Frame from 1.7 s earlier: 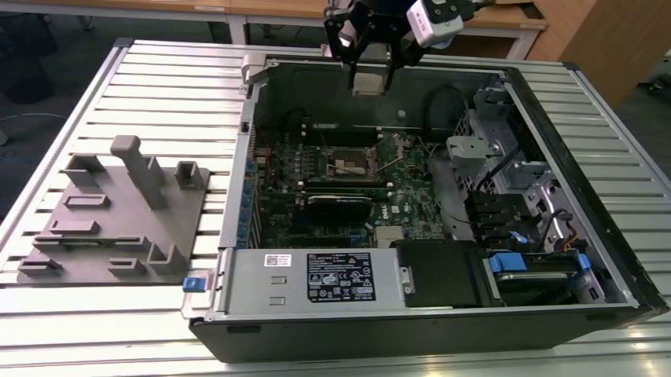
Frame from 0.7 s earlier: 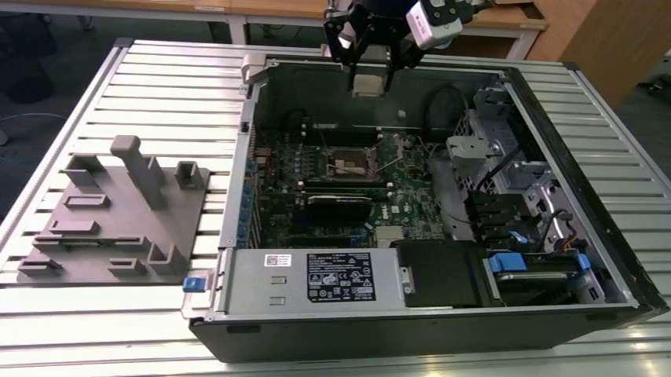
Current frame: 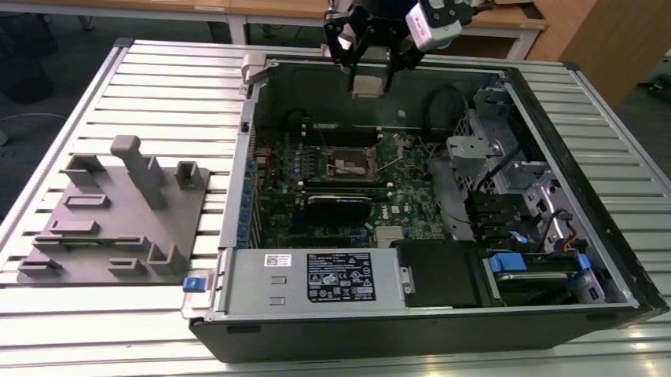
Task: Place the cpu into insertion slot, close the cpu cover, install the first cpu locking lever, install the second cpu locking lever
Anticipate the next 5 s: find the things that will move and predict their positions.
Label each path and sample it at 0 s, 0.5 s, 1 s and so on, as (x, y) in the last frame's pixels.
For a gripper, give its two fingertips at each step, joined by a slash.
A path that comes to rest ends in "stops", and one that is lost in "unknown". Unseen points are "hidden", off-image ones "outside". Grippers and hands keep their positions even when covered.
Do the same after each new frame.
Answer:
silver square cpu: (367, 86) (367, 87) (367, 87) (367, 88) (367, 89) (367, 90) (367, 92) (366, 95) (365, 98) stops
gripper: (381, 99)/(351, 98) (381, 99)/(351, 98) (381, 100)/(351, 99) (381, 101)/(351, 99) (380, 102)/(351, 100) (380, 103)/(351, 102) (380, 104)/(351, 103) (380, 107)/(351, 106) (379, 109)/(350, 108) (378, 111)/(349, 111) (376, 113)/(347, 113)

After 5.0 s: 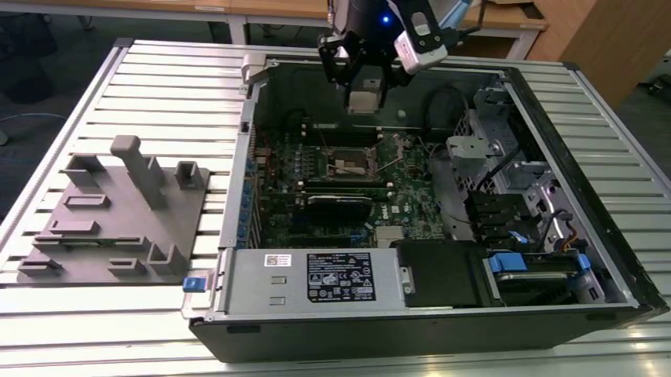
silver square cpu: (363, 102) (362, 103) (362, 104) (361, 105) (361, 106) (361, 107) (361, 107) (361, 108) (360, 109) (360, 111) (359, 114)

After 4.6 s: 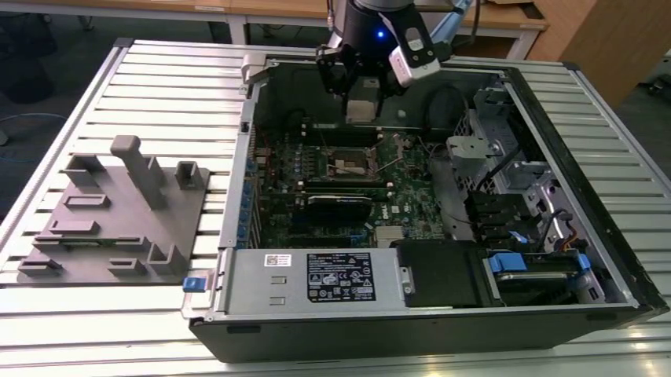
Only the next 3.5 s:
silver square cpu: (360, 111) (359, 115) (358, 120) (357, 124) (356, 128) stops
gripper: (373, 122)/(345, 121) (373, 126)/(345, 125) (372, 130)/(344, 129) (371, 133)/(344, 133) (370, 138)/(343, 138) stops

